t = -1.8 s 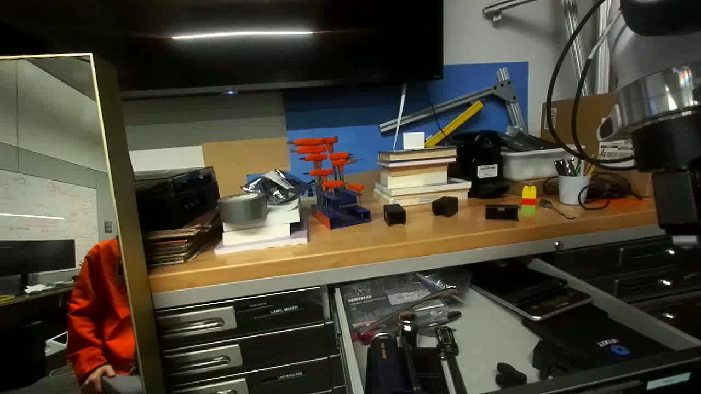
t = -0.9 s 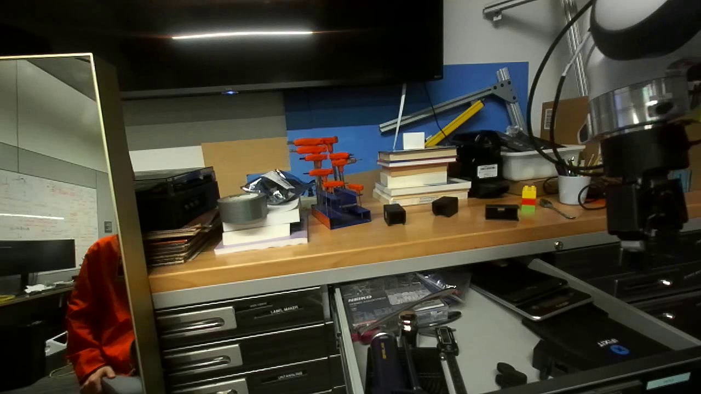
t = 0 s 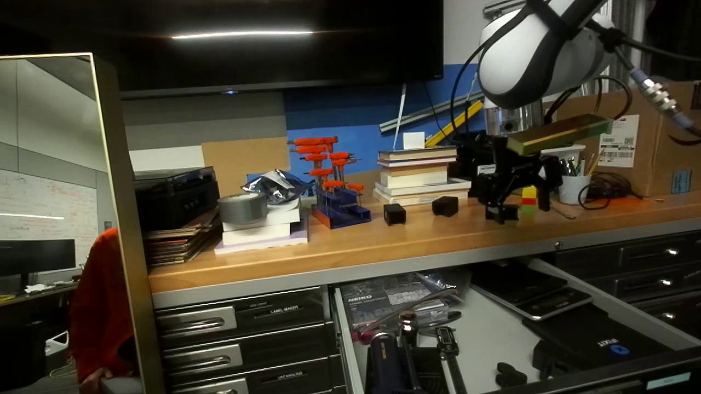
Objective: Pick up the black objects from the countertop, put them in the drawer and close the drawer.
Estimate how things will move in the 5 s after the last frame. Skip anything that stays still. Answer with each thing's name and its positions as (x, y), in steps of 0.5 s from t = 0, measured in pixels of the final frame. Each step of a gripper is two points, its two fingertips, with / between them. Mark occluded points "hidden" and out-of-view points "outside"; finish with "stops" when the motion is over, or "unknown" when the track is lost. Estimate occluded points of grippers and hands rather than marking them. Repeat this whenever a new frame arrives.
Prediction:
long black block: (502, 212) (502, 212) (502, 212) (502, 212) (501, 212) (500, 211) (500, 209) (498, 207) (495, 205) (480, 208) (469, 223)
gripper: (543, 210)/(503, 223) (532, 205)/(490, 211) (532, 209)/(492, 212) (525, 210)/(487, 210) (523, 213)/(486, 211) (517, 216)/(482, 212) (515, 217)/(480, 212) (513, 216)/(485, 212) (510, 217)/(490, 215) (496, 222)/(475, 223) (482, 228)/(457, 232)

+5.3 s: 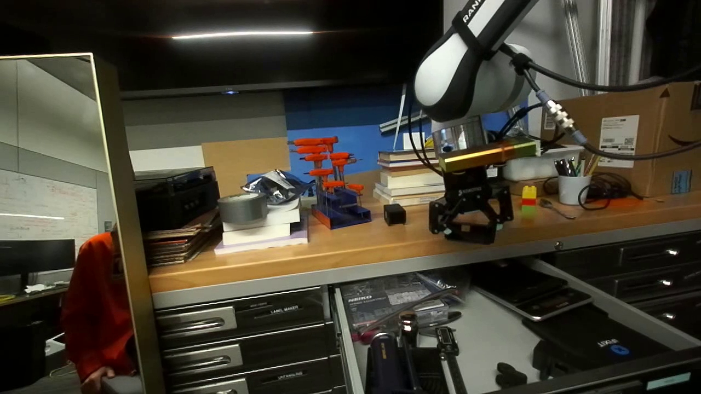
long black block: (470, 233) (484, 279) (491, 313) (489, 314) (477, 311) (469, 310) (470, 321) stops
gripper: (491, 245)/(465, 250) (508, 290)/(481, 298) (512, 325)/(486, 332) (509, 324)/(484, 330) (514, 312)/(472, 322) (503, 301)/(461, 311) (492, 278)/(450, 286) (471, 242)/(431, 250) (444, 210)/(407, 217) (424, 210)/(391, 215) (416, 217)/(386, 222)

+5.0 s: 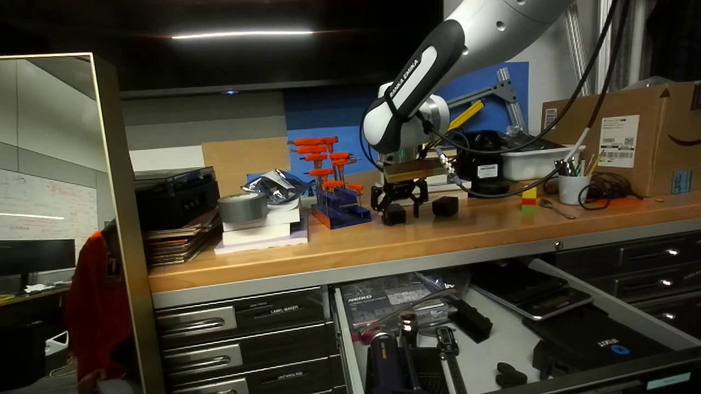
black rectangular block: (394, 214) (397, 213) (406, 215) (425, 221) (462, 233) (489, 268) (499, 285) (506, 292) (501, 292) (497, 297) (493, 302)
gripper: (416, 217)/(386, 222) (407, 219)/(391, 222) (413, 219)/(397, 223) (433, 225)/(416, 229) (472, 240)/(453, 246) (496, 273)/(475, 280) (504, 287)/(484, 294) (511, 295)/(491, 301) (503, 296)/(483, 299) (497, 307)/(476, 309) (505, 304)/(469, 307)

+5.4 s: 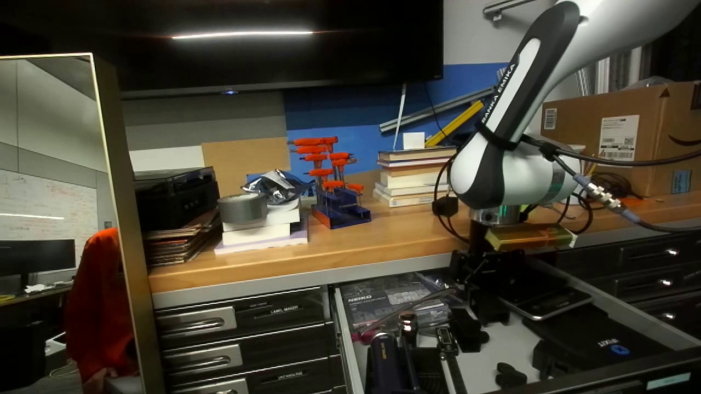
small black block: (445, 206) (445, 206) (445, 206) (445, 206) (445, 206) (445, 206) (445, 206) (444, 206) (443, 207) (442, 212) (460, 230)
gripper: (502, 294)/(465, 300) (490, 257)/(453, 265) (472, 209)/(435, 215) (454, 200)/(418, 202) (451, 204)/(418, 204) (457, 205)/(426, 204) (457, 202)/(427, 200) (459, 208)/(430, 207) (452, 213)/(436, 213) (451, 214)/(434, 216) (470, 224)/(449, 227)

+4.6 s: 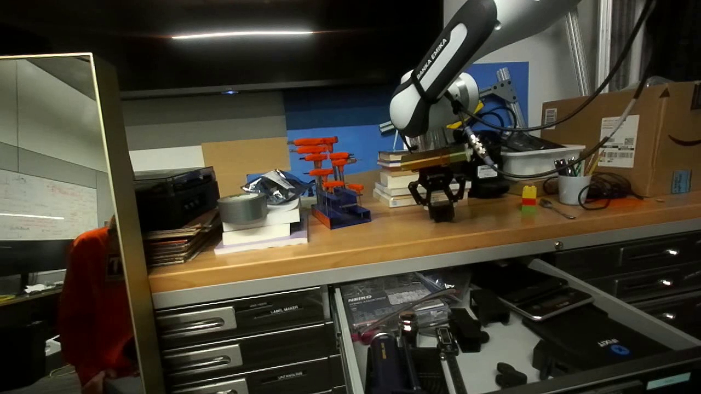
small black block: (441, 212) (464, 234) (487, 256) (494, 291) (500, 322) (501, 324) (503, 330) (504, 335) (504, 338) stops
gripper: (454, 215)/(435, 218) (475, 226)/(453, 230) (502, 257)/(475, 262) (513, 304)/(484, 307) (514, 330)/(483, 329) (513, 330)/(482, 325) (517, 342)/(487, 334) (509, 350)/(479, 340) (520, 356)/(472, 339) (514, 337)/(464, 318) (536, 331)/(483, 317)

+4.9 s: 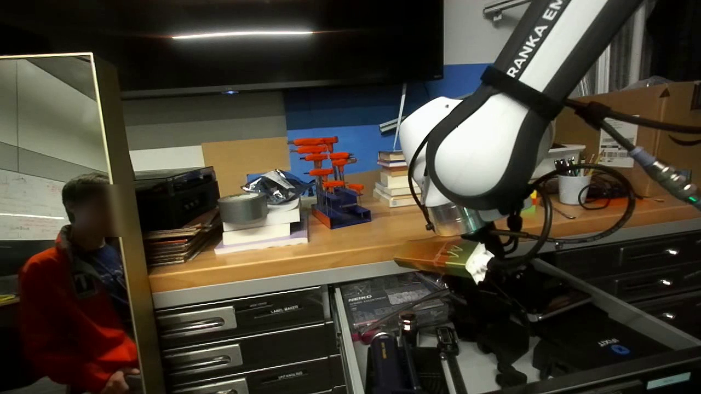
long black block: (467, 323) (467, 323) (467, 323) (461, 315) (448, 300) hidden hidden hidden hidden hidden hidden
small black block: (504, 341) (504, 341) (504, 341) (492, 334) (471, 313) (460, 301) hidden hidden hidden hidden hidden
black tool drawer with grey interior: (510, 335) (510, 335) (510, 335) (502, 332) (486, 327) (475, 323) (470, 319) stops
gripper: (532, 329)/(480, 315) (564, 363)/(505, 346) outside/(522, 381) (537, 386)/(485, 354) (505, 357)/(463, 324) (497, 341)/(459, 309) (491, 323)/(452, 295) (485, 284)/(443, 263) (535, 311)/(475, 300) (571, 330)/(501, 329) (591, 362)/(521, 363)

